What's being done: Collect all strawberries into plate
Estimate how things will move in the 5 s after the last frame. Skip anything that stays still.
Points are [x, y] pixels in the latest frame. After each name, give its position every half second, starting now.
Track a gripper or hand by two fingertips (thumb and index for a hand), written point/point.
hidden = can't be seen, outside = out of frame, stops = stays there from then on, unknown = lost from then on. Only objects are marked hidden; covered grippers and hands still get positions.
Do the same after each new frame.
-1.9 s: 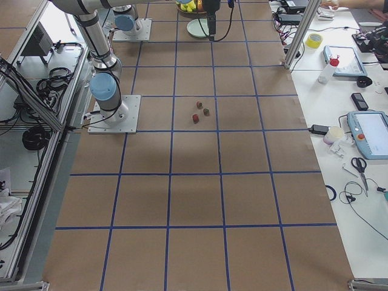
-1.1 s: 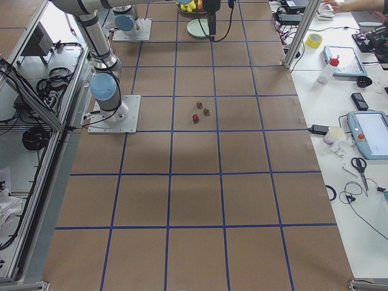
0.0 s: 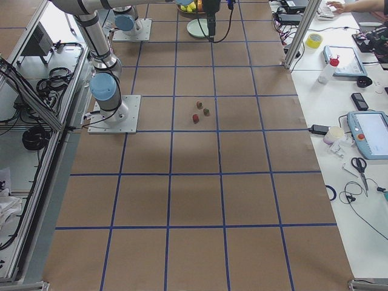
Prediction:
human hand: [333, 9]/[327, 4] [344, 11]/[339, 7] [353, 13]/[350, 10] outside outside outside outside outside outside outside outside
robot's right gripper: [210, 30]/[212, 41] [210, 30]/[211, 41] [208, 40]/[208, 52] [206, 70]/[205, 82] [204, 87]/[202, 99] [200, 95]/[198, 106] [199, 99]/[198, 108] [201, 101]/[200, 105] [204, 84]/[204, 88] [201, 62]/[200, 66] [199, 57]/[198, 61]

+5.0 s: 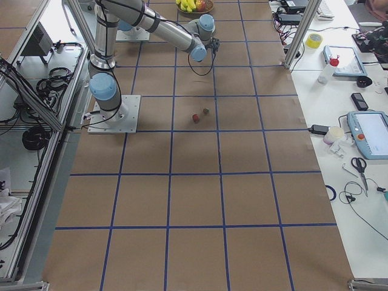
dark greenish strawberry: [206, 112] [206, 112] [206, 112] [206, 112] [206, 112] [206, 112] [209, 104] [208, 91] [206, 80] [203, 75] [202, 69]
robot's left gripper: outside outside outside outside/[211, 6] [213, 25]/[215, 32] [209, 43]/[211, 51] [203, 48]/[205, 56] [201, 52]/[203, 59] [200, 55]/[201, 59] [207, 44]/[207, 46] [209, 24]/[209, 27]
robot's right gripper: [199, 57]/[198, 61] [202, 55]/[202, 65] [216, 65]/[215, 77] [216, 91]/[216, 103] [208, 103]/[208, 115] [206, 108]/[206, 113] [209, 103]/[209, 108] [210, 86]/[210, 91] [207, 77]/[206, 82] [203, 70]/[202, 75] [203, 60]/[201, 64]

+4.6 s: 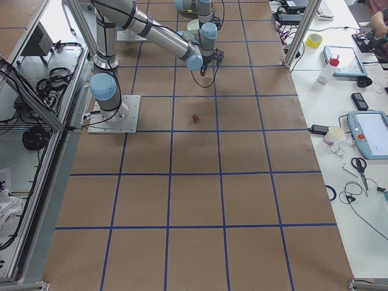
dark greenish strawberry: [202, 74] [202, 68] [202, 62] hidden hidden hidden hidden hidden hidden hidden hidden
red strawberry: [195, 118] [195, 118] [195, 118] [195, 118] [195, 118] [195, 118] [196, 117] [198, 111] [199, 102] [199, 84] hidden
robot's left gripper: [208, 40]/[208, 43] [208, 23]/[208, 26] [202, 25]/[202, 27] [204, 19]/[205, 25] [205, 28]/[208, 35] [201, 46]/[206, 52] [200, 54]/[205, 61] [200, 57]/[204, 63] [202, 59]/[204, 63] [203, 58]/[204, 61] [206, 40]/[207, 43]
robot's right gripper: [203, 69]/[201, 74] [203, 59]/[201, 63] [204, 55]/[202, 64] [209, 60]/[209, 70] [206, 85]/[206, 97] [200, 106]/[201, 118] [196, 112]/[197, 124] [196, 115]/[196, 121] [201, 100]/[201, 105] [200, 80]/[199, 85] [197, 68]/[196, 73]

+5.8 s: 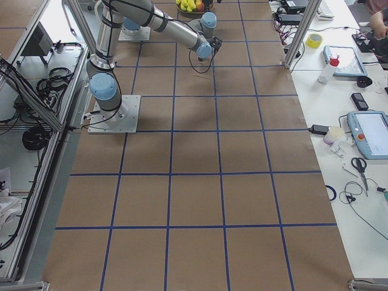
red strawberry: hidden hidden [198, 58] [198, 58] [198, 58] [200, 54] [203, 49] hidden hidden hidden hidden
robot's left gripper: [205, 21]/[205, 23] [205, 20]/[205, 24] [206, 23]/[208, 29] [201, 42]/[206, 49] [198, 51]/[203, 58] [197, 55]/[200, 60] [201, 51]/[203, 54] [208, 28]/[208, 30] [205, 26]/[205, 28] [205, 25]/[205, 29] [208, 5]/[208, 10]
robot's right gripper: [203, 54]/[200, 60] [209, 50]/[207, 61] [218, 48]/[218, 60] [216, 35]/[215, 46] [215, 32]/[214, 44] [211, 31]/[211, 43] stops

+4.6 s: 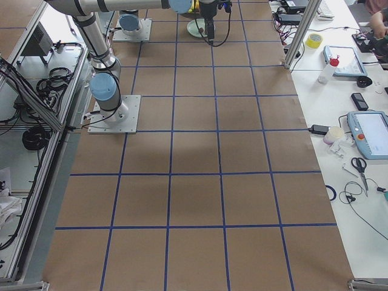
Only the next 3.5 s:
robot's left gripper: [206, 24]/[206, 28] outside/[208, 5] outside outside stops

